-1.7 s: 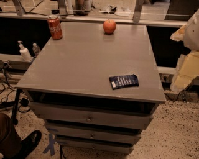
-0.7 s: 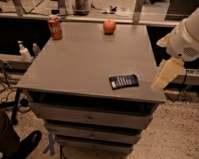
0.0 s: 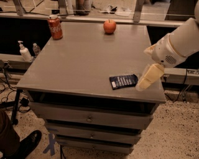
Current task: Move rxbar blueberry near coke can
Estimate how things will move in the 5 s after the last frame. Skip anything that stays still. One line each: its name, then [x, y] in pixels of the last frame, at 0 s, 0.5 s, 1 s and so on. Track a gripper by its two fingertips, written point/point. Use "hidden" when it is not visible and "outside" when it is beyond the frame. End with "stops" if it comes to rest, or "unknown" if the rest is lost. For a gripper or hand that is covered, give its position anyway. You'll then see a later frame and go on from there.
dark blue snack bar: [124, 82] [124, 82] [124, 82] [124, 82] [124, 82] [127, 76] [129, 71] [128, 65] [121, 60] [114, 54] [102, 48]
robot gripper: [138, 89]/[145, 52] [133, 90]/[142, 58] [130, 89]/[139, 61] [127, 88]/[136, 64] [125, 86]/[133, 66] [128, 79]/[134, 64] [131, 73]/[135, 61] [130, 67]/[134, 58] [123, 61]/[127, 53] [115, 56]/[120, 47] [103, 50]/[107, 42]

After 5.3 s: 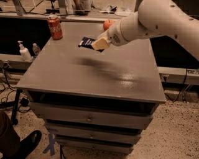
dark blue snack bar: [92, 45] [89, 45] [81, 45] [75, 44] [71, 43] [68, 42] [66, 40] [67, 40] stops
robot gripper: [92, 46]/[97, 39] [89, 46]/[94, 39] [81, 46]/[85, 39] [75, 45]/[80, 38] [71, 44]/[75, 38] [68, 43]/[72, 37] [66, 40]/[69, 35] [65, 39]/[69, 34] [64, 39]/[69, 33] [63, 41]/[70, 32] [61, 44]/[74, 29]

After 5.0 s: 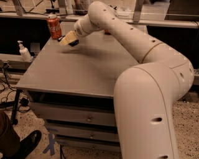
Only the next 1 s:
robot gripper: [61, 44]/[74, 29] [68, 43]/[84, 24] [81, 40]/[99, 21]

